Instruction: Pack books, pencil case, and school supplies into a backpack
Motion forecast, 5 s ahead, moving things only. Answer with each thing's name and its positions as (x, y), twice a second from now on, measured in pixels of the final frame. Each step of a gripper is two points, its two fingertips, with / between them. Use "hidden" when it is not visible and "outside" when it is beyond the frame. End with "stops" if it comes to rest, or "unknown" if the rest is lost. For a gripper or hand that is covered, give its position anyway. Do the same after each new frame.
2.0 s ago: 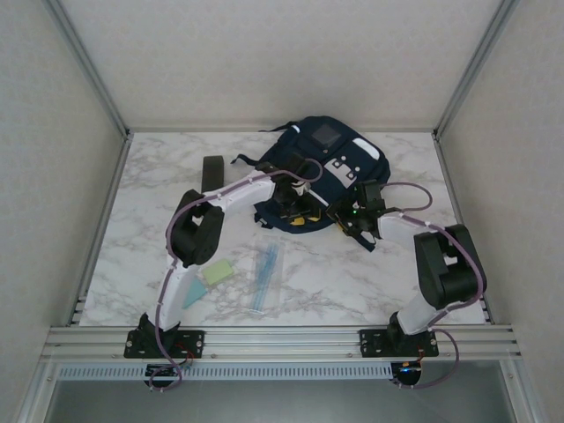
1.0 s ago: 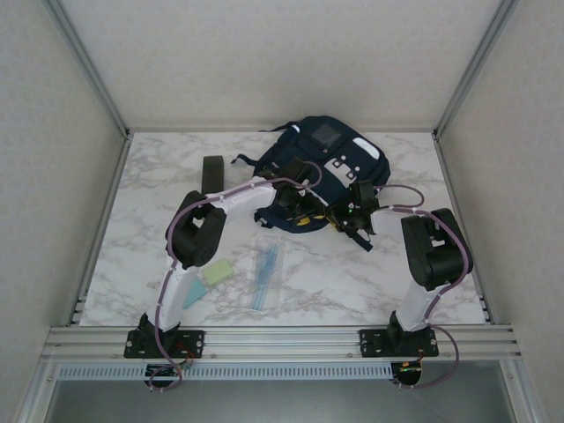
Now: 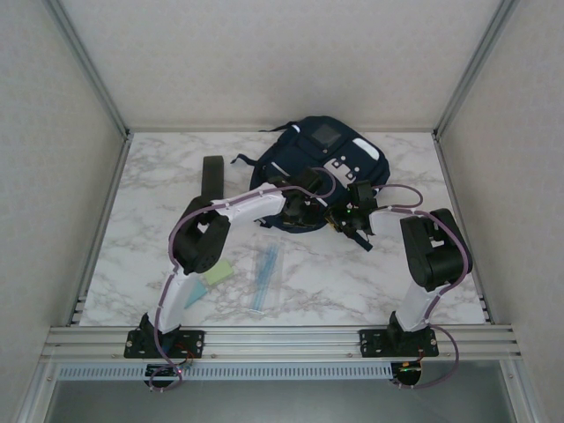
left gripper: (308, 224)/(319, 219) (290, 219)/(299, 219) (271, 209)/(279, 209) (276, 193)/(288, 190) (293, 194)/(305, 189) (269, 196)/(275, 189) (285, 199)/(291, 194) (296, 204)/(302, 199) (301, 209)/(307, 204) (299, 213)/(305, 208) (293, 215)/(299, 210)
right gripper: (328, 218)/(332, 223) (326, 218)/(330, 223) (329, 216)/(333, 221) (339, 196)/(345, 204) (323, 200)/(330, 210) (338, 194)/(344, 203) (321, 189)/(332, 211) (321, 188)/(330, 216) (325, 190)/(332, 219) (324, 199)/(330, 217) (329, 199)/(335, 211)

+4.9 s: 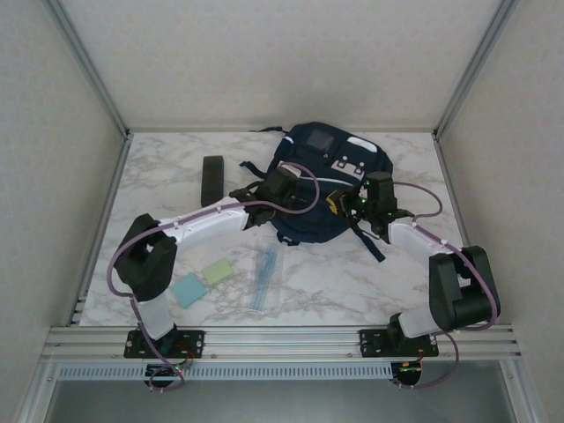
dark rectangular pencil case: (212, 182) (212, 182) (212, 182) (212, 182) (212, 182) (212, 182) (212, 182) (212, 182) (212, 182) (219, 183) (247, 179)
left gripper: (292, 215)/(298, 211) (297, 213)/(304, 207) (302, 210)/(311, 203) (300, 203)/(309, 195) (288, 190)/(296, 180) (276, 176)/(282, 164) (250, 162)/(257, 152) (213, 162)/(233, 156) (197, 179)/(227, 174) (207, 179)/(228, 172) (233, 179)/(252, 163)
right gripper: (328, 200)/(333, 211) (333, 195)/(342, 211) (339, 189)/(350, 211) (340, 186)/(354, 210) (335, 185)/(350, 210) (329, 184)/(346, 209) (327, 185)/(348, 210) (330, 190)/(356, 214) (333, 195)/(360, 219) (306, 189)/(316, 204) (262, 188)/(264, 202)

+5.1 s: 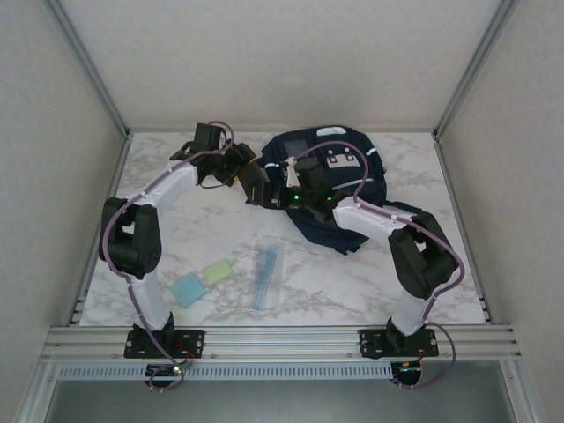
dark rectangular pencil case: (252, 178) (259, 182) (304, 192) (359, 197) (380, 200) (380, 201) (381, 201) (392, 205) (382, 203) (335, 186) (321, 174)
left gripper: (238, 179)/(256, 161) (246, 182)/(265, 163) (284, 171)/(293, 153) (310, 201)/(322, 190) (322, 216)/(335, 207) (323, 221)/(336, 212) (324, 223)/(336, 217) (324, 206)/(330, 203) (317, 161)/(323, 159) stops
right gripper: (254, 188)/(254, 202) (264, 182)/(265, 196) (311, 194)/(312, 206) (362, 200)/(365, 209) (382, 203)/(386, 212) (381, 204)/(386, 212) (382, 204)/(386, 213) (390, 207)/(395, 217) (383, 204)/(388, 213) (342, 189)/(347, 195) (331, 174)/(340, 189)

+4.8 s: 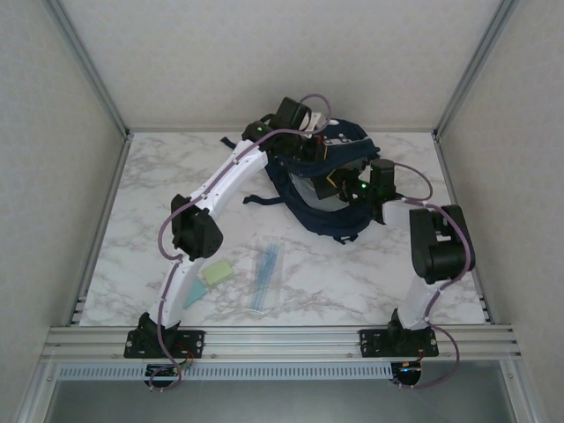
clear bag of blue pencils: (265, 276) (265, 276) (265, 276) (265, 276) (265, 276) (265, 276) (264, 274) (264, 273) (271, 263) (299, 240) (366, 212)
left gripper: (319, 160)/(324, 158) (319, 160)/(324, 158) (298, 161)/(305, 153) (278, 163)/(286, 149) (253, 170)/(262, 155) (231, 178)/(240, 165) (229, 175)/(238, 161) (227, 172)/(236, 157) (229, 169)/(237, 155) (248, 173)/(256, 160) (314, 203)/(325, 191)
right gripper: (328, 178)/(334, 184) (337, 169)/(349, 196) (305, 198)/(313, 221) (273, 227)/(276, 246) (255, 248)/(274, 256) (248, 258)/(289, 254) (254, 253)/(283, 251) (260, 248)/(276, 247) (271, 236)/(279, 237) (303, 212)/(310, 214) (384, 189)/(387, 195)

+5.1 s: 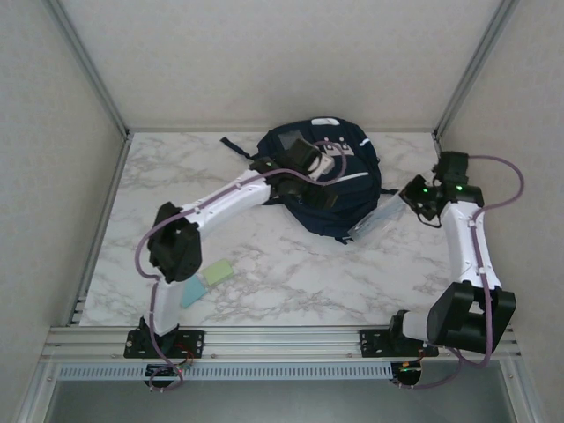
clear bag of blue pencils: (378, 214) (393, 215) (392, 219) (383, 201) (354, 182) hidden hidden hidden hidden hidden hidden
left gripper: (325, 210)/(337, 200) (327, 216)/(337, 208) (330, 207)/(334, 204) (322, 177)/(328, 173) (325, 174)/(330, 170) (325, 171)/(330, 167) (323, 168)/(329, 164) (306, 159)/(313, 146) (274, 164)/(287, 147) (266, 170)/(275, 161) (259, 182)/(265, 175)
right gripper: (400, 193)/(404, 198) (420, 197)/(423, 202) (418, 201)/(421, 206) (413, 188)/(416, 197) (378, 170)/(381, 179) (351, 167)/(355, 182) (348, 162)/(361, 189) (354, 186)/(373, 209) (340, 203)/(365, 228) (330, 208)/(356, 232) (328, 194)/(350, 215)

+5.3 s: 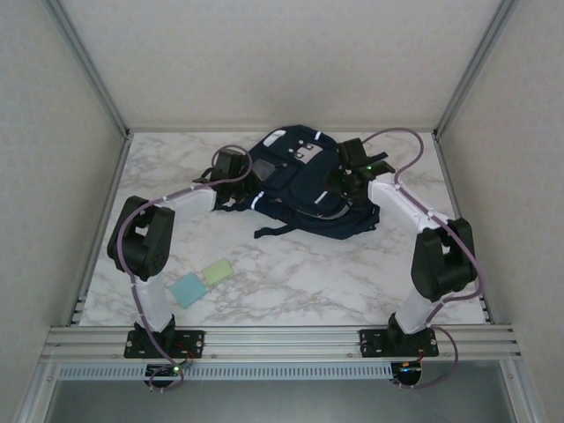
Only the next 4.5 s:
right gripper: (327, 182)/(347, 202) (274, 199)/(290, 215) (244, 183)/(260, 209) (248, 190)/(262, 210) (251, 191)/(263, 207) (259, 197)/(268, 210) (274, 204)/(281, 211) (276, 204)/(284, 209) (281, 202)/(289, 208) (277, 210)/(287, 217)

